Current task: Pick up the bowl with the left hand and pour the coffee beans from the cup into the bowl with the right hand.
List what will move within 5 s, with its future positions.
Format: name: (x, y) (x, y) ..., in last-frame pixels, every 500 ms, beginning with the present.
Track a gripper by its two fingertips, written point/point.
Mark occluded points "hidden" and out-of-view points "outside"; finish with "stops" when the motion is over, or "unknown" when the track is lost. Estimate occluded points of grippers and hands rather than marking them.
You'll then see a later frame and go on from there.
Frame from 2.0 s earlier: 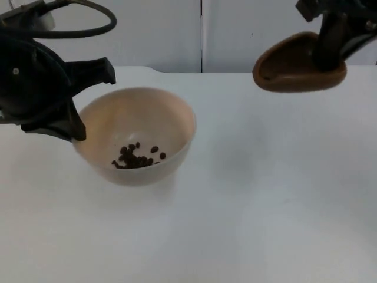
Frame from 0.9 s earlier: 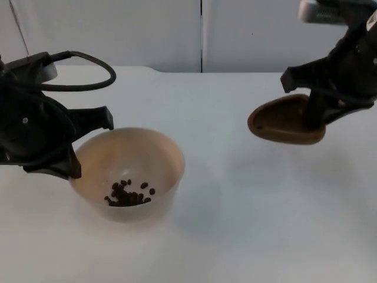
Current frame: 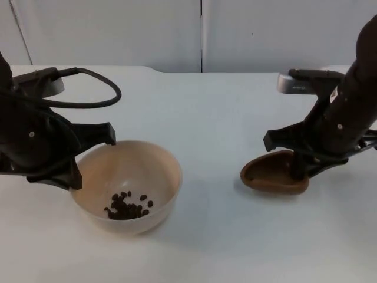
brown wooden cup: (276, 173) (275, 181) (274, 188) stops
robot's left gripper: (75, 183)/(76, 182) (75, 182)/(76, 181) (75, 180)/(76, 180) (73, 181)/(78, 180) (48, 186)/(103, 172) (27, 97)/(87, 84) outside outside outside outside outside
robot's right gripper: (300, 172)/(307, 172) (299, 189)/(306, 189) (298, 189)/(305, 189) (289, 189)/(313, 189) (283, 167)/(316, 167) (312, 27)/(349, 30) outside outside outside outside outside

